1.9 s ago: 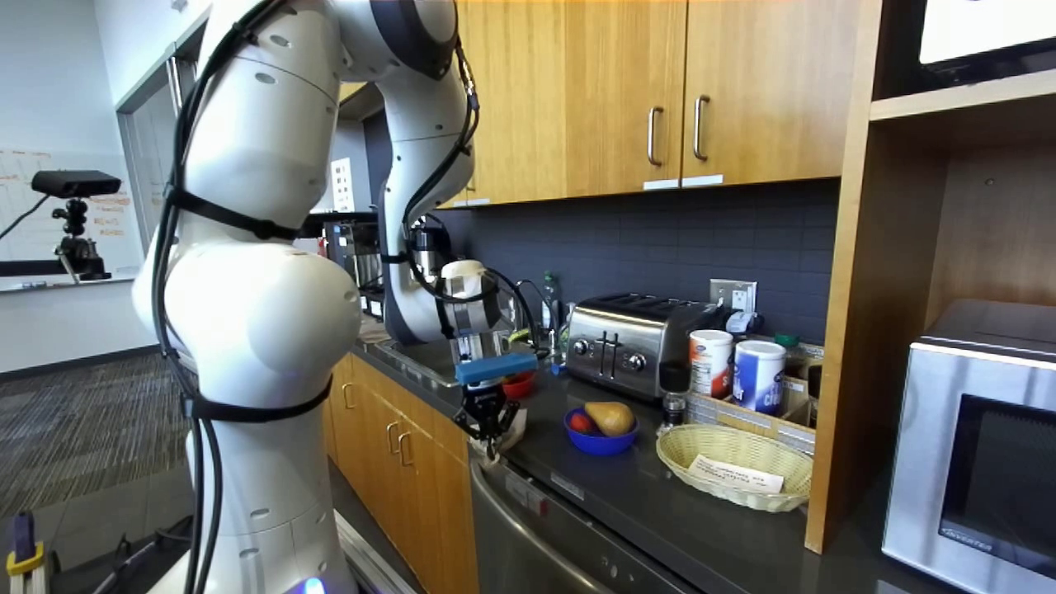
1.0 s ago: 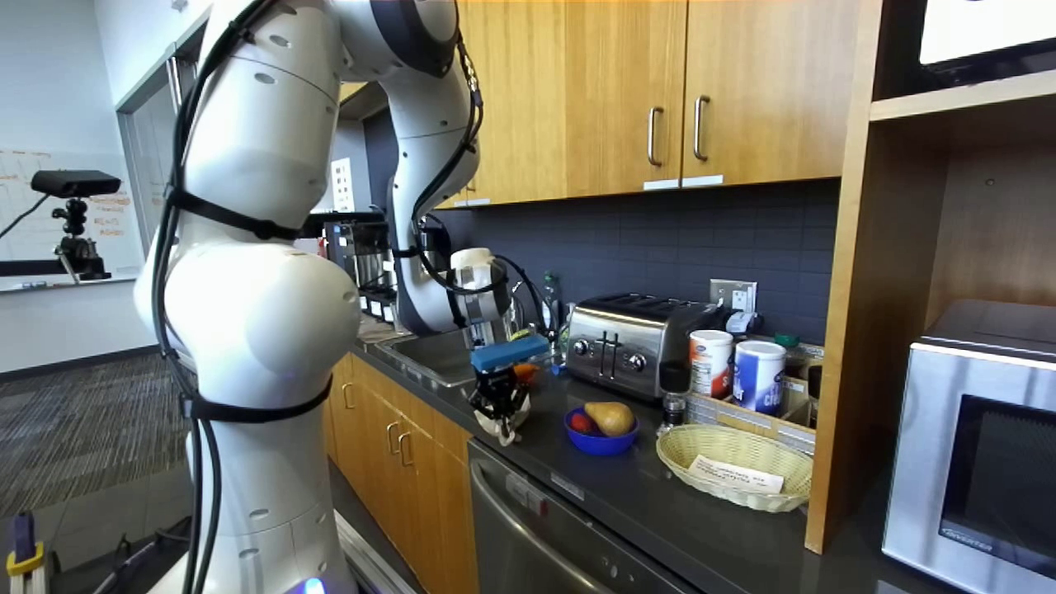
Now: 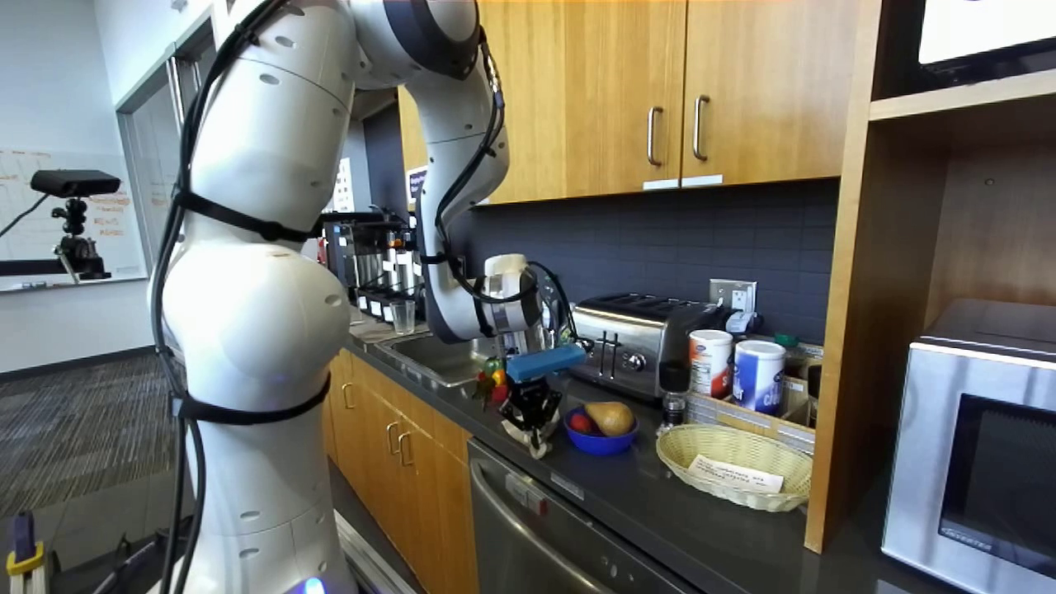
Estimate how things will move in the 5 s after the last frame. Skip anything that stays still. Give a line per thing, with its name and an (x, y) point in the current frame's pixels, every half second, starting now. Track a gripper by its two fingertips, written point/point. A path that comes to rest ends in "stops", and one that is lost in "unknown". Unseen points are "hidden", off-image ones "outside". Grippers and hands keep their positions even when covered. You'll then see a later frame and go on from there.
crumpled beige paper towel: (530, 432) (524, 431) (515, 428) (507, 426) (502, 424) (494, 421) (491, 418) (489, 416) (487, 413) (490, 409) (505, 405)
gripper: (539, 446)/(539, 446) (536, 444)/(536, 444) (527, 439)/(527, 439) (521, 435)/(520, 435) (517, 432)/(516, 432) (509, 429)/(509, 429) (506, 427)/(505, 428) (503, 426)/(503, 426) (499, 423)/(498, 424) (505, 419)/(505, 419) (523, 415)/(523, 415)

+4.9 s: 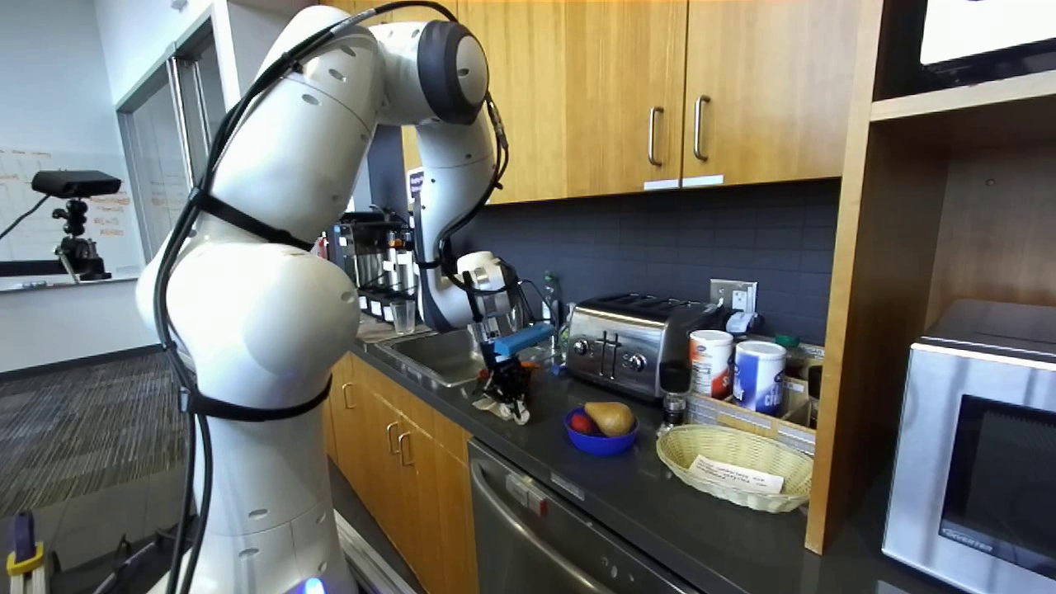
crumpled beige paper towel: (502, 406) (514, 403) (528, 398) (540, 394) (553, 390) (559, 386) (565, 388) (562, 393) (557, 401) (553, 405) (547, 407)
gripper: (519, 416)/(519, 416) (532, 412)/(531, 412) (547, 404)/(547, 404) (560, 397)/(560, 398) (571, 392)/(571, 392) (579, 391)/(578, 392) (586, 396)/(585, 396) (583, 406)/(582, 406) (578, 414)/(578, 414) (575, 419)/(575, 419) (571, 418)/(570, 419)

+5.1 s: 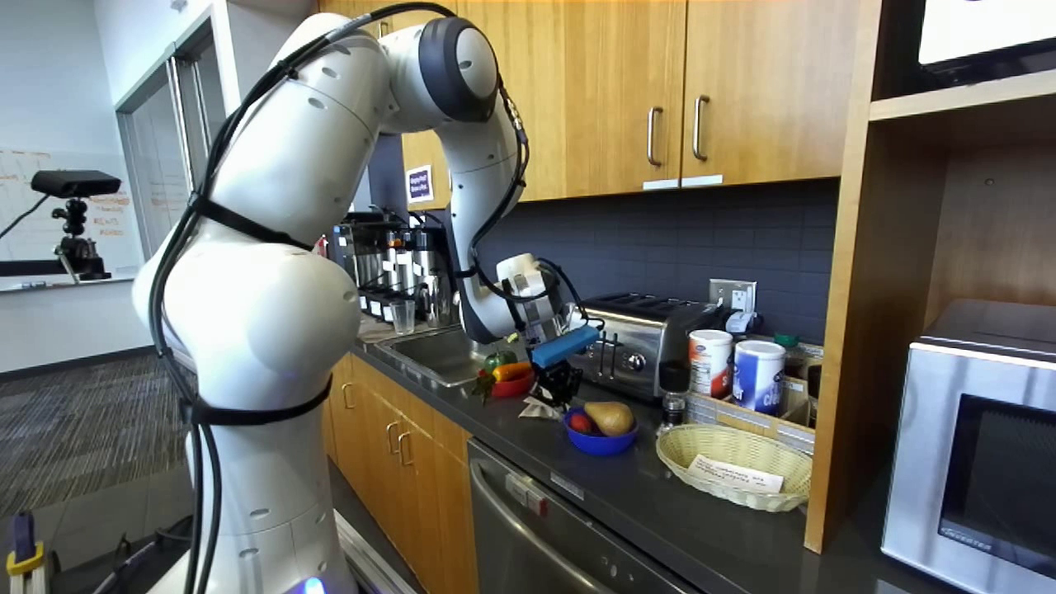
crumpled beige paper towel: (546, 408) (537, 407) (525, 404) (523, 404) (523, 404) (523, 404) (523, 404) (524, 403) (525, 403) (524, 404) (513, 406)
gripper: (569, 418)/(569, 419) (557, 416)/(556, 416) (541, 412)/(541, 412) (539, 411)/(538, 411) (539, 411)/(539, 411) (539, 411)/(539, 411) (539, 411)/(539, 411) (546, 407)/(538, 412) (557, 400)/(535, 414) (551, 398)/(520, 416) (535, 397)/(504, 415)

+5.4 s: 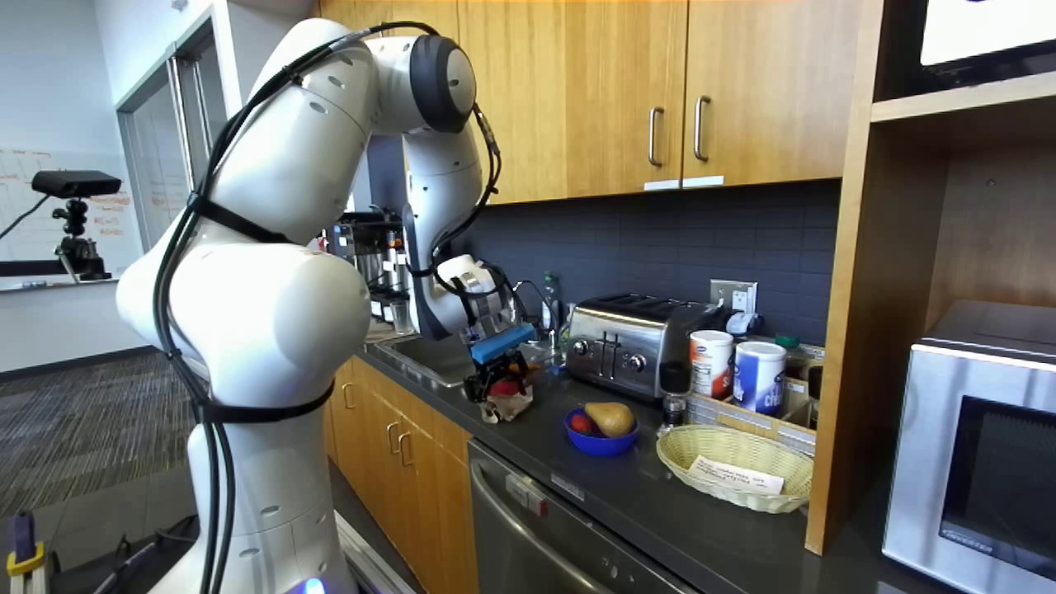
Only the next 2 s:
gripper: (523, 394)/(492, 412) (524, 394)/(494, 413) (529, 395)/(498, 413) (537, 381)/(506, 399) (545, 368)/(513, 385)

